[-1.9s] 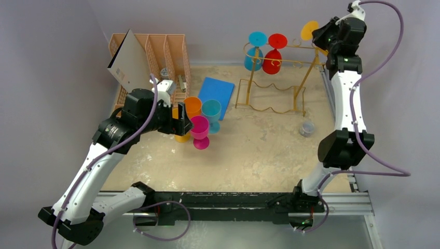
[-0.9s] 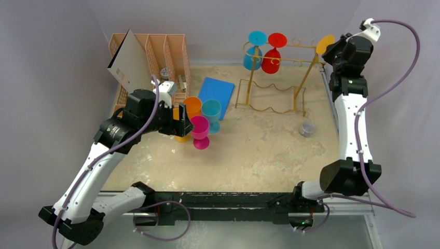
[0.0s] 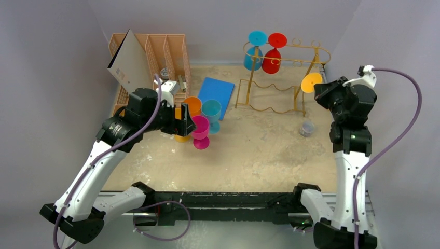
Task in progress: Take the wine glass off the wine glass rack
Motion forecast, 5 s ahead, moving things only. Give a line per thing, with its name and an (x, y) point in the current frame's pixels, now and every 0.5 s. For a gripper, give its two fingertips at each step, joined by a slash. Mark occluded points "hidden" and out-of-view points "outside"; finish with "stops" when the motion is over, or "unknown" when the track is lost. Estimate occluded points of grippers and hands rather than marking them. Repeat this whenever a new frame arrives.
yellow wine glass: (324, 91) (271, 115) (239, 120) (234, 124) (232, 125) (231, 124) (230, 119) (233, 116) stops
robot's left gripper: (178, 122)/(196, 126) (190, 122)/(205, 127) (207, 120)/(216, 124) (226, 122)/(230, 124) (227, 122)/(230, 123) (229, 124)/(229, 124) (231, 121)/(231, 121) (234, 116)/(234, 116) (234, 114)/(234, 115) (232, 117)/(235, 120) (216, 110)/(225, 115)
robot's right gripper: (317, 85)/(317, 85) (270, 108)/(271, 108) (245, 118)/(245, 118) (239, 122)/(239, 122) (237, 123)/(237, 123) (237, 124)/(237, 124) (238, 129)/(241, 127) (236, 125)/(237, 125) (236, 123)/(236, 123) (237, 122)/(237, 122) (238, 132)/(238, 131)

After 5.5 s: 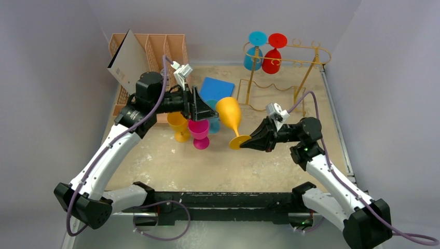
yellow wine glass: (231, 118) (226, 127) (224, 129) (223, 129) (221, 130) (219, 132) (217, 128) (216, 123) (216, 122) (217, 125) (219, 129)
robot's left gripper: (210, 109)/(218, 113) (204, 103)/(213, 108) (214, 109)/(214, 115) (215, 115)/(214, 117) (213, 121)/(212, 122) (212, 124)/(211, 124) (212, 123)/(211, 124) (211, 118)/(212, 118) (211, 116)/(211, 116) (223, 127)/(224, 128) (232, 135)/(232, 135)
robot's right gripper: (240, 144)/(240, 144) (241, 155)/(240, 155) (239, 158)/(239, 158) (239, 158)/(239, 158) (238, 160)/(238, 160) (238, 160)/(235, 154) (238, 160)/(234, 144) (238, 154)/(237, 134) (238, 145)/(243, 128) (249, 128)/(262, 115) (264, 120)/(281, 115)

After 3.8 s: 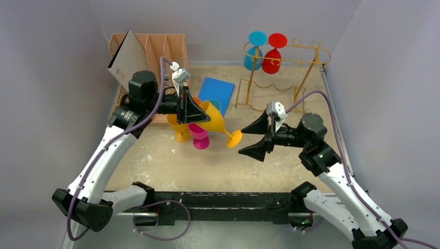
yellow wine glass: (215, 121) (217, 124) (218, 127) stops
robot's left gripper: (210, 116)/(210, 117) (222, 126)/(223, 127) (232, 136)/(233, 137) (230, 131)/(231, 132) (231, 127)/(232, 127) (231, 129)/(232, 129) (227, 129)/(232, 132) (225, 124)/(235, 132) (213, 111)/(227, 120) (198, 103)/(214, 111) (186, 106)/(202, 112)
robot's right gripper: (239, 150)/(241, 131) (243, 134)/(254, 120) (259, 121)/(276, 113) (265, 121)/(284, 116) (267, 123)/(285, 120) (266, 123)/(284, 120) (266, 123)/(284, 120) (266, 124)/(285, 121) (262, 113)/(283, 111) (264, 78)/(285, 81) (267, 51)/(284, 57)

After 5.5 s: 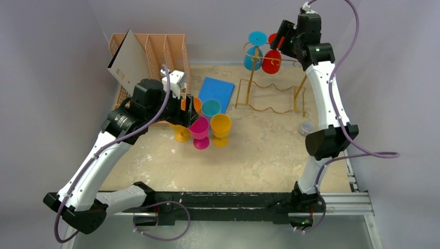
red wine glass: (274, 55) (273, 55) (273, 54) (273, 52) (280, 50) (283, 50) (280, 46) (283, 41) (288, 35) (295, 32) (309, 34)
robot's right gripper: (273, 44)/(288, 50) (279, 40)/(288, 47) (280, 38)/(284, 43) (278, 42)/(281, 45) (279, 39)/(280, 39) (282, 38)/(282, 38) (279, 36)/(279, 36) (280, 32)/(280, 32) (282, 29)/(282, 29) (291, 23)/(291, 23) (305, 21)/(305, 21)

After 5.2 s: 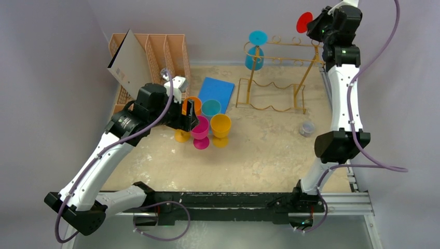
red wine glass: (316, 33) (320, 36) (316, 55) (306, 81) (283, 100) (253, 117) (245, 121) (244, 123) (244, 125) (243, 123) (248, 121)
robot's left gripper: (182, 116)/(198, 121) (184, 116)/(200, 122) (184, 116)/(200, 122) (187, 115)/(202, 121) (197, 116)/(211, 121) (215, 115)/(224, 118) (227, 116)/(233, 120) (234, 114)/(237, 116) (239, 120)/(240, 121) (242, 123)/(242, 123) (246, 123)/(246, 123)
robot's right gripper: (309, 24)/(309, 24) (312, 28)/(312, 28) (314, 44)/(314, 44) (304, 79)/(304, 79) (281, 102)/(281, 102) (257, 115)/(257, 115) (251, 118)/(251, 118) (250, 121)/(250, 121) (250, 123)/(250, 123) (249, 124)/(251, 124) (251, 132)/(252, 132)

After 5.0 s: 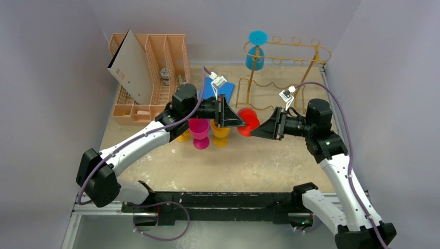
red wine glass: (247, 121) (248, 118) (249, 120) (250, 120) (247, 120) (239, 123) (232, 127) (228, 128) (226, 130) (224, 131) (223, 131)
robot's left gripper: (246, 123)/(246, 123) (247, 120)/(247, 120) (246, 119)/(247, 120) (245, 121)/(247, 124) (238, 120)/(243, 126) (218, 111)/(225, 117) (216, 107)/(223, 112) (219, 112)/(220, 117) (219, 115)/(218, 118) (218, 118)/(218, 119) (217, 120)/(217, 121)
robot's right gripper: (251, 132)/(252, 132) (249, 126)/(249, 127) (249, 126)/(249, 126) (251, 128)/(251, 128) (250, 135)/(250, 135) (249, 148)/(249, 147) (244, 154)/(244, 154) (243, 156)/(243, 156) (241, 157)/(241, 156) (241, 158)/(241, 157) (241, 158)/(239, 151)

